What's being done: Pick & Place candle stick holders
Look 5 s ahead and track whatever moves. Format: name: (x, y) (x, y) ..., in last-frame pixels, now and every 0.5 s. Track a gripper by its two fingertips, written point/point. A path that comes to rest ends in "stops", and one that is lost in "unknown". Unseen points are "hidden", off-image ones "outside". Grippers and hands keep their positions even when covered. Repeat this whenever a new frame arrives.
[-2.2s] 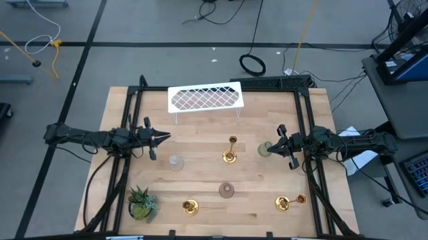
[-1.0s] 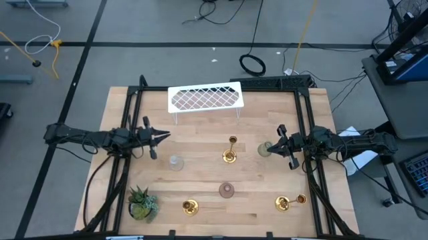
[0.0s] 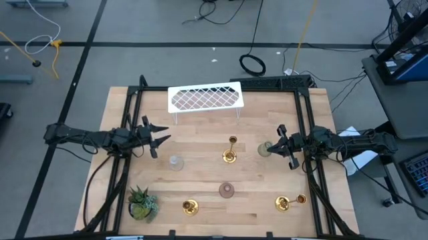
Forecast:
tall gold candlestick holder: (231, 150) (231, 150) (231, 150) (231, 150) (231, 150) (231, 150) (230, 147) (227, 140) (228, 100) (232, 80) (234, 74)
robot's right gripper: (267, 152)/(267, 152) (267, 148)/(267, 148) (271, 128)/(271, 128) (275, 123)/(275, 121) (249, 137)/(249, 131) (232, 149)/(232, 138) (226, 147)/(226, 141) (224, 133)/(224, 133) (223, 92)/(223, 92) (230, 68)/(230, 68) (233, 64)/(233, 64)

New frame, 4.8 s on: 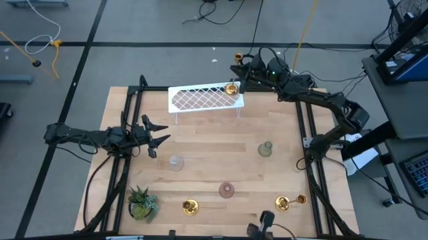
robot's left gripper: (169, 127)/(171, 136) (169, 127)/(171, 136) (170, 135)/(171, 143) (170, 143)/(168, 152) (170, 154)/(167, 163) (180, 175)/(175, 184) (184, 187)/(178, 196) (189, 199)/(183, 207) (191, 204)/(187, 208) (191, 203)/(190, 204) (194, 203)/(187, 210)
robot's right gripper: (231, 66)/(231, 65) (233, 65)/(233, 64) (232, 69)/(236, 63) (240, 80)/(244, 73) (243, 104)/(246, 95) (240, 127)/(240, 117) (236, 156)/(232, 145) (241, 167)/(236, 156) stops

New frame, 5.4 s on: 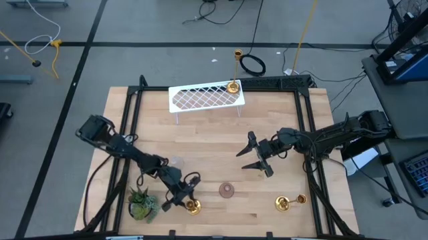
short gold candlestick holder: (193, 206) (200, 193) (210, 170) (214, 157) (216, 151) (219, 144) (225, 127) (232, 103) (234, 93) stops
robot's left gripper: (196, 208)/(192, 211) (201, 201)/(200, 202) (212, 168)/(212, 168) (217, 156)/(217, 156) (219, 153)/(219, 154) (218, 147)/(218, 151) (211, 138)/(212, 142) (201, 140)/(202, 144) (182, 136)/(182, 140) stops
robot's right gripper: (241, 167)/(236, 156) (239, 162)/(235, 151) (226, 163)/(225, 153) (213, 162)/(212, 153) (212, 156)/(212, 151) (212, 149)/(212, 148) (221, 129)/(221, 129) (231, 98)/(231, 97) (232, 91)/(233, 91) stops

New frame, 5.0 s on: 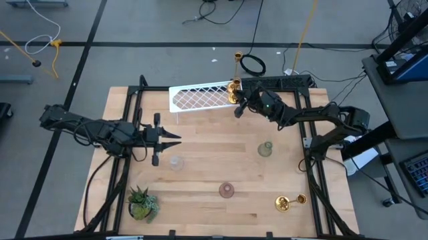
tall gold candlestick holder: (290, 202) (290, 202) (290, 202) (290, 202) (290, 202) (290, 202) (290, 202) (290, 202) (290, 202) (288, 201) (270, 185)
robot's right gripper: (233, 90)/(234, 89) (232, 92)/(235, 89) (233, 98)/(239, 92) (245, 121)/(249, 113) (269, 172)/(263, 164) (289, 191)/(280, 185) (299, 198)/(288, 194) (299, 203)/(288, 198) (294, 208)/(283, 202) (287, 211)/(286, 211) (270, 194)/(270, 194)

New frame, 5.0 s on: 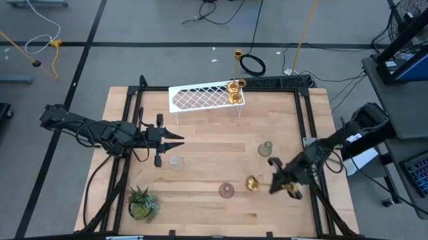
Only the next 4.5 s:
tall gold candlestick holder: (270, 185) (243, 157) (221, 150) (226, 147) (226, 145) (227, 144) (227, 141) (229, 140) (228, 141) (227, 143)
robot's left gripper: (185, 138)/(185, 142) (191, 144)/(191, 149) (210, 143)/(210, 153) (222, 141)/(222, 153) (228, 141)/(228, 145) (228, 142)/(227, 148) (228, 142)/(228, 145) (229, 137)/(229, 143) (237, 140)/(237, 146) (236, 145)/(236, 145)
robot's right gripper: (270, 194)/(270, 194) (227, 159)/(227, 159) (213, 144)/(213, 144) (212, 141)/(212, 141) (212, 139)/(212, 139) (212, 138)/(212, 138) (213, 134)/(213, 134) (215, 131)/(215, 131) (214, 131)/(214, 131) (213, 136)/(213, 136)

